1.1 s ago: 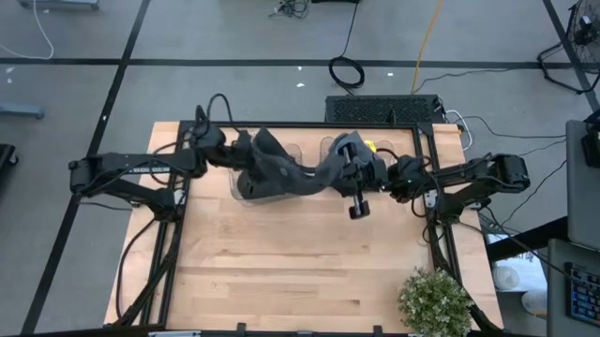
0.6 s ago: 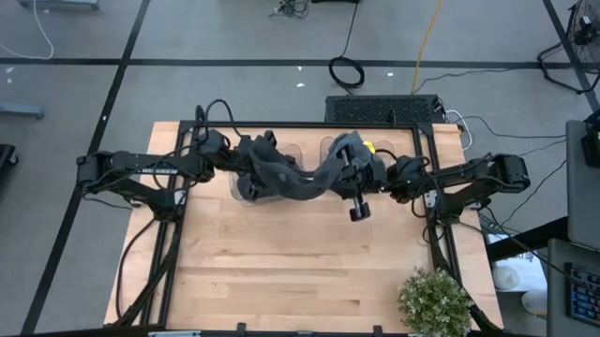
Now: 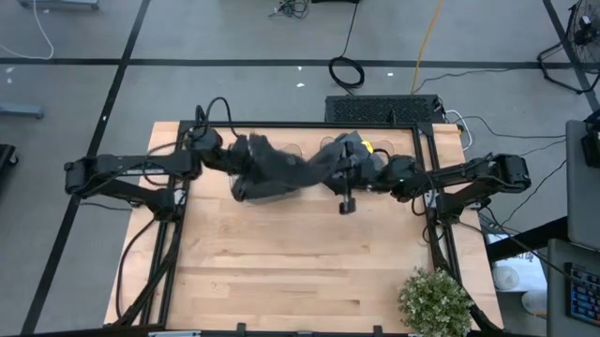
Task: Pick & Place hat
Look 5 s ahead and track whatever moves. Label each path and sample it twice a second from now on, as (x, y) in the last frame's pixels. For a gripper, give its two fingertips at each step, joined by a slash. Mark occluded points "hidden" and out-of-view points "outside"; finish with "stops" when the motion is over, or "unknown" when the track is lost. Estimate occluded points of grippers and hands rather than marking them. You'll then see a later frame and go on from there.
dark gray beanie hat: (292, 166) (270, 159) (274, 193) (274, 191) (274, 190) (274, 186) (278, 176) (269, 172) stops
robot's left gripper: (285, 175)/(284, 175) (252, 173)/(252, 173) (248, 210)/(248, 210) (249, 206)/(249, 207) (250, 205)/(250, 205) (251, 201)/(251, 203) (236, 141)/(242, 153) (229, 128)/(237, 139) (231, 131)/(238, 142) (231, 131)/(239, 142) (238, 135)/(245, 145)
robot's right gripper: (315, 174)/(315, 170) (307, 163)/(312, 151) (308, 173)/(306, 161) (303, 198)/(297, 187) (299, 201)/(294, 192) (284, 201)/(284, 200) (277, 170)/(277, 170) (257, 165)/(257, 165) (261, 158)/(261, 158) (259, 168)/(264, 153) (262, 171)/(270, 147)

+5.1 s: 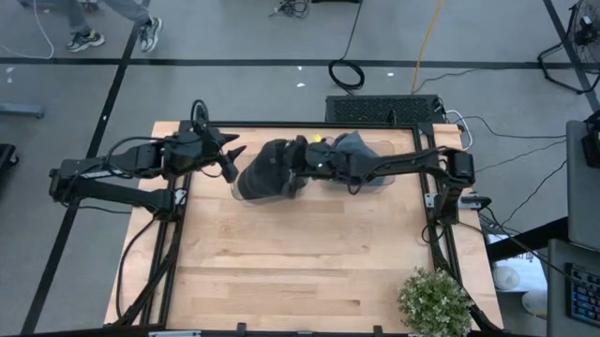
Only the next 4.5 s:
robot's left gripper: (239, 136)/(246, 146) (239, 137)/(246, 147) (256, 168)/(259, 174) (266, 183)/(266, 183) (254, 166)/(256, 171) (232, 194)/(231, 198) (229, 201)/(229, 206) stops
robot's right gripper: (265, 174)/(272, 150) (277, 184)/(285, 164) (298, 173)/(304, 149) (301, 177)/(308, 153) (324, 173)/(329, 148) (365, 201)/(368, 177) (376, 206)/(375, 182) stops

